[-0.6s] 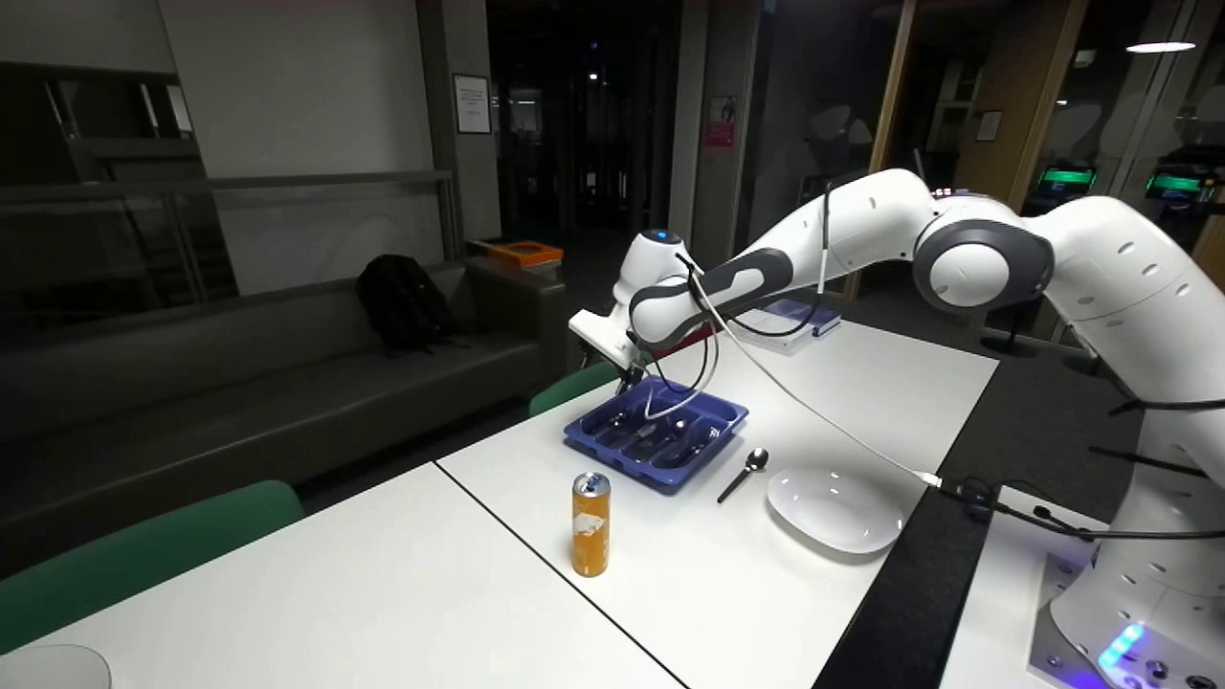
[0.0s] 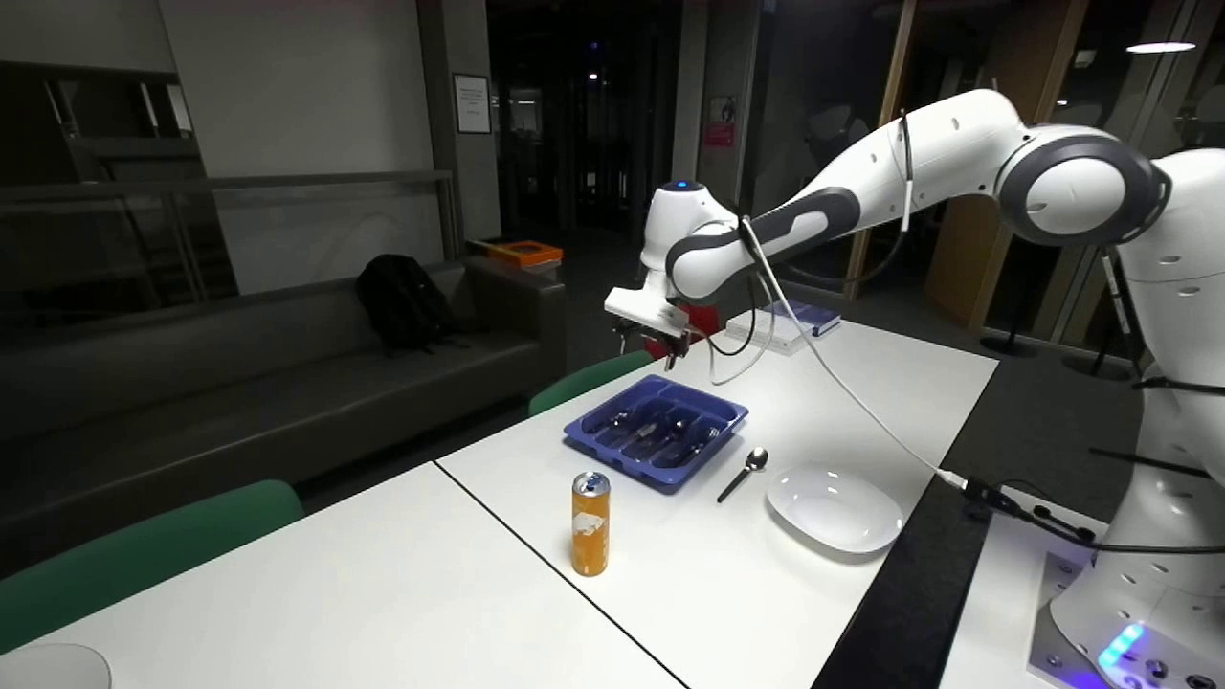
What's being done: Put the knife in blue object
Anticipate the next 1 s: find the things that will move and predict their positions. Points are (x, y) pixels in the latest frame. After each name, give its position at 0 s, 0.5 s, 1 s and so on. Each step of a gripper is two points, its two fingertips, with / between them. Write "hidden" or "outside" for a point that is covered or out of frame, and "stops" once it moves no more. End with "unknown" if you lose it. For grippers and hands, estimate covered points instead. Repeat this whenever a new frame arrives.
gripper: (666, 368)/(626, 353) (712, 379)/(666, 376) (729, 386)/(684, 391)

